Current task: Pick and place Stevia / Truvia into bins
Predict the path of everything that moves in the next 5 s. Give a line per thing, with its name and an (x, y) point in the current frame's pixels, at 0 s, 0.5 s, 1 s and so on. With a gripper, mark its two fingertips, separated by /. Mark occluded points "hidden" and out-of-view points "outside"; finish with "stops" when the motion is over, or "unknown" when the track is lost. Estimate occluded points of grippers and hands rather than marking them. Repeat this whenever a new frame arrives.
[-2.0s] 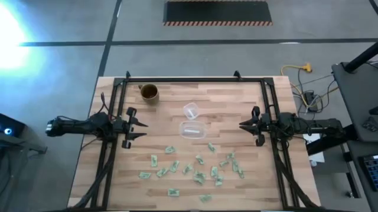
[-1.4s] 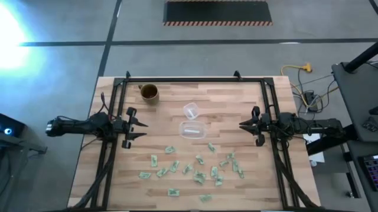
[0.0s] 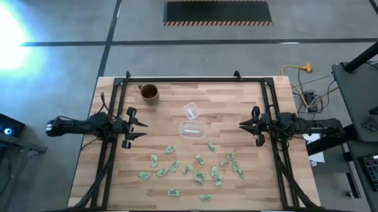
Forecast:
robot's left gripper: (149, 128)/(148, 134) (149, 128)/(148, 134) (149, 128)/(148, 134) (149, 128)/(148, 134) (149, 128)/(148, 134) (148, 126)/(147, 132) (136, 117)/(135, 124) (143, 113)/(143, 120) (170, 118)/(170, 125) (177, 122)/(176, 129) (169, 133)/(168, 139)
robot's right gripper: (239, 126)/(239, 125) (239, 126)/(239, 125) (239, 127)/(239, 125) (239, 127)/(239, 125) (239, 126)/(239, 125) (240, 125)/(240, 123) (244, 121)/(244, 119) (255, 114)/(256, 112) (250, 114)/(250, 112) (235, 118)/(235, 116) (226, 122)/(226, 120)

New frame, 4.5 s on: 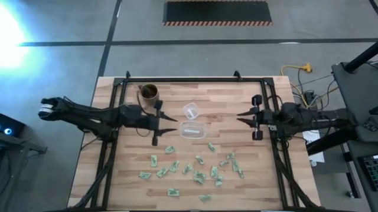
green sweetener packet: (170, 150) (170, 150) (171, 150) (171, 150) (171, 150) (171, 150) (171, 150) hidden (189, 126) (189, 129) (190, 130)
robot's left gripper: (177, 121)/(177, 128) (169, 133)/(169, 139) (168, 138)/(168, 144) (169, 145)/(169, 150) (170, 147)/(170, 152) (170, 147)/(170, 149) (174, 148)/(174, 149) (189, 128)/(189, 128) (188, 120)/(188, 124) (187, 129)/(187, 136) (180, 142)/(179, 149)
robot's right gripper: (236, 118)/(236, 116) (227, 121)/(226, 119) (221, 125)/(221, 123) (218, 128)/(218, 126) (218, 128)/(218, 126) (218, 128)/(218, 126) (218, 128)/(218, 126) (218, 128)/(218, 126) (218, 128)/(218, 126) (219, 144)/(218, 142) (215, 150)/(215, 148)

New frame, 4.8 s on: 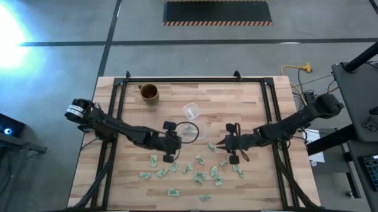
green sweetener packet: (211, 147) (211, 147) (211, 147) (211, 147) (211, 146) (208, 139) (203, 132) (201, 131) (199, 131) stops
robot's left gripper: (181, 139)/(181, 146) (179, 141)/(179, 148) (178, 141)/(178, 148) (177, 142)/(176, 149) (177, 142)/(176, 149) (173, 142)/(173, 149) (169, 141)/(169, 148) (168, 130)/(169, 136) (167, 136)/(167, 143) (155, 152)/(154, 159) (151, 155)/(153, 161)
robot's right gripper: (216, 147)/(216, 145) (213, 155)/(213, 150) (212, 153)/(213, 146) (212, 150)/(214, 145) (213, 147)/(213, 146) (212, 144)/(212, 144) (199, 127)/(199, 127) (198, 127)/(198, 126) (201, 129)/(201, 123) (204, 143)/(203, 137) (208, 154)/(206, 149)

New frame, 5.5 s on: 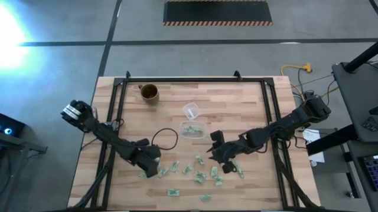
green sweetener packet: (156, 161) (159, 164) (158, 165) (160, 160) (176, 139) (188, 125) (191, 127) stops
robot's left gripper: (155, 158)/(157, 163) (158, 158)/(158, 164) (158, 158)/(158, 159) (162, 152)/(162, 152) (177, 134)/(177, 134) (185, 122)/(185, 122) (188, 122)/(188, 124) (183, 126)/(183, 132) (174, 139)/(173, 145) (167, 145)/(167, 152) (167, 144)/(167, 151)
robot's right gripper: (209, 157)/(207, 152) (209, 157)/(208, 153) (209, 157)/(208, 153) (208, 153)/(208, 151) (208, 150)/(208, 148) (210, 149)/(210, 147) (210, 149)/(210, 147) (207, 160)/(207, 157) (203, 165)/(202, 160) stops

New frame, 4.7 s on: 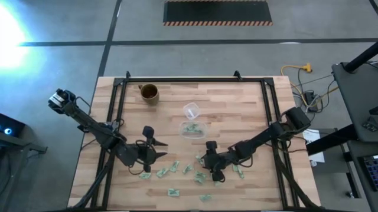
green sweetener packet: (200, 160) (200, 160) (201, 160) (201, 156) (200, 142) (197, 131) (197, 128) stops
robot's left gripper: (167, 145)/(167, 152) (167, 144)/(167, 151) (167, 144)/(167, 151) (167, 144)/(167, 151) (167, 145)/(167, 151) (167, 145)/(167, 151) (167, 145)/(167, 151) (166, 144)/(165, 151) (164, 155)/(163, 161) (165, 168)/(164, 175) (166, 171)/(166, 178)
robot's right gripper: (202, 166)/(201, 159) (202, 165)/(201, 159) (201, 162)/(201, 161) (200, 157)/(200, 157) (199, 131)/(199, 131) (199, 130)/(199, 130) (199, 126)/(200, 125) (200, 129)/(201, 125) (203, 137)/(203, 132) (203, 139)/(203, 135) (203, 139)/(204, 136)

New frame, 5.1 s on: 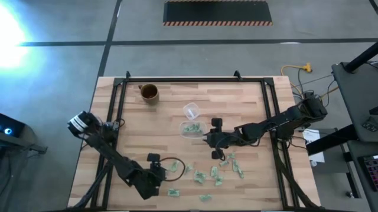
green sweetener packet: (162, 173) (162, 172) (162, 171) (162, 170) (163, 168) (165, 160) (176, 143) (189, 130) (193, 128) stops
robot's left gripper: (166, 172)/(166, 178) (165, 170)/(165, 176) (163, 168)/(163, 173) (162, 169)/(162, 170) (164, 169)/(164, 169) (168, 162)/(168, 162) (175, 143)/(175, 143) (187, 130)/(187, 130) (187, 127)/(187, 127) stops

